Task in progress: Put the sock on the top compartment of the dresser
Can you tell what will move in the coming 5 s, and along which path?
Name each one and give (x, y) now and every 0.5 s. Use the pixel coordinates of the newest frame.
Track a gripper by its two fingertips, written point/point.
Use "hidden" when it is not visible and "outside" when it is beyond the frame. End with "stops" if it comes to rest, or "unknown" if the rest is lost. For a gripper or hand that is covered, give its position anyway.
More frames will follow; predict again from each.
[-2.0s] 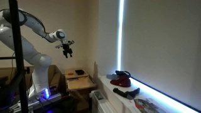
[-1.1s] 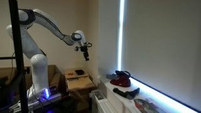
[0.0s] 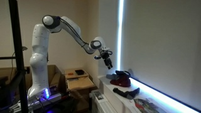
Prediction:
dark grey sock: (127, 94) (127, 94) (127, 94) (127, 94) (127, 94) (127, 94) (128, 94) (129, 94) (131, 94) (127, 93) (116, 83)
black two-finger gripper: (109, 69)/(112, 67) (113, 72)/(116, 70) (111, 76)/(115, 74) (108, 80)/(113, 77) (107, 83)/(112, 80) (106, 85)/(111, 83) (109, 87)/(113, 85) (113, 89)/(116, 88) (118, 91)/(119, 90) (114, 89)/(115, 88) (111, 76)/(112, 76)

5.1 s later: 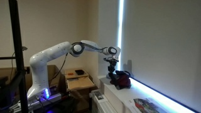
dark grey sock: (115, 82) (112, 72) (106, 69) (99, 68) (96, 67) (94, 69) (87, 71) (79, 73) (73, 75) (74, 78) (75, 82)
black two-finger gripper: (110, 74)/(111, 74) (109, 64)/(110, 63) (104, 61)/(105, 61) (99, 61)/(100, 61) (94, 57)/(95, 57) (92, 58)/(93, 58) (86, 60)/(87, 60) (78, 63)/(79, 63) (72, 66)/(73, 66) (73, 68)/(75, 68) (73, 70)/(76, 70)

